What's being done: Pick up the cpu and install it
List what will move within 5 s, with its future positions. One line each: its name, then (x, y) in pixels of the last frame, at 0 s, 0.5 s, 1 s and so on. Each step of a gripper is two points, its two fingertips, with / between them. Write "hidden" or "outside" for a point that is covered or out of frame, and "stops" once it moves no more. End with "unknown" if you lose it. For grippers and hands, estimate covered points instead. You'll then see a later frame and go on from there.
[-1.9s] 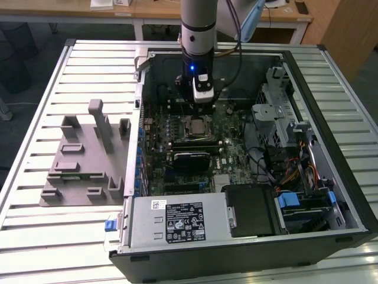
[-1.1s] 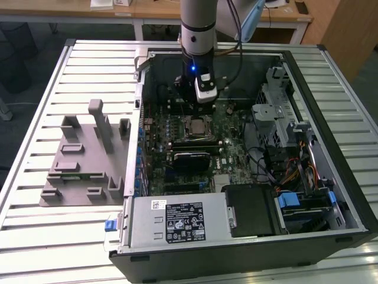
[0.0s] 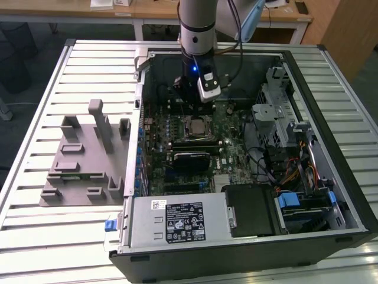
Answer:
gripper: (191, 133)/(191, 133) (191, 133)/(191, 133) (191, 133)/(191, 133) (191, 135)/(191, 135) (191, 138)/(191, 138) (190, 140)/(190, 140) (187, 141)/(186, 141) (184, 142)/(184, 142) stops

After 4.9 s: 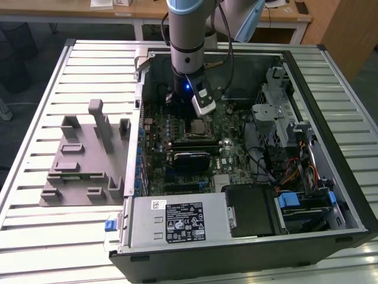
gripper: (182, 145)/(182, 145) (183, 145)/(183, 145) (184, 145)/(184, 145) (184, 143)/(184, 143) (184, 140)/(184, 140) (185, 140)/(184, 140) (189, 140)/(189, 140) (192, 140)/(192, 140) stops

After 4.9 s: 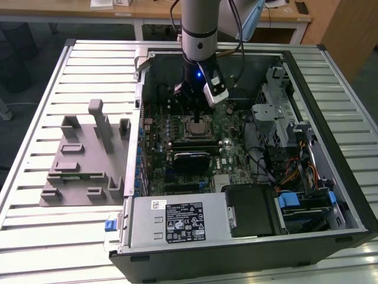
gripper: (192, 137)/(192, 137) (192, 137)/(192, 137) (192, 137)/(192, 137) (189, 137)/(189, 137) (185, 138)/(185, 138) (183, 138)/(182, 138) (181, 138)/(181, 138) (181, 138)/(181, 138) (181, 136)/(181, 136) (181, 134)/(181, 134) (181, 133)/(181, 133)

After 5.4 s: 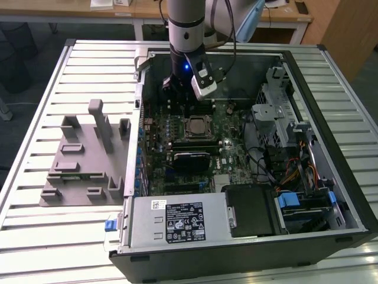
thin metal socket lever: (182, 110) (182, 110) (182, 110) (182, 110) (182, 110) (182, 110) (182, 110) (182, 110) (182, 110) (184, 109) (190, 110)
gripper: (181, 133)/(181, 133) (178, 133)/(178, 133) (174, 133)/(174, 133) (172, 131)/(172, 131) (169, 128)/(169, 128) (167, 125)/(167, 125) (166, 121)/(166, 121) (166, 120)/(165, 120) (166, 120)/(166, 120) (172, 120)/(172, 120) (180, 119)/(180, 119)

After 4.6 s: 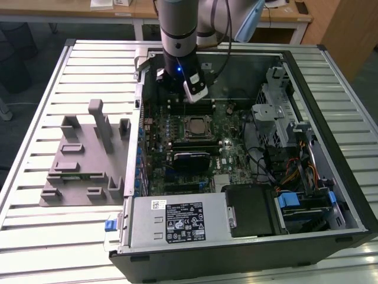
thin metal socket lever: (185, 108) (192, 110) (194, 111) stops
gripper: (174, 120)/(174, 120) (180, 119)/(180, 119) (181, 119)/(180, 119) (183, 120)/(182, 120) (184, 121)/(184, 121) (186, 122)/(185, 122) (187, 124)/(187, 124) (189, 126)/(189, 126) stops

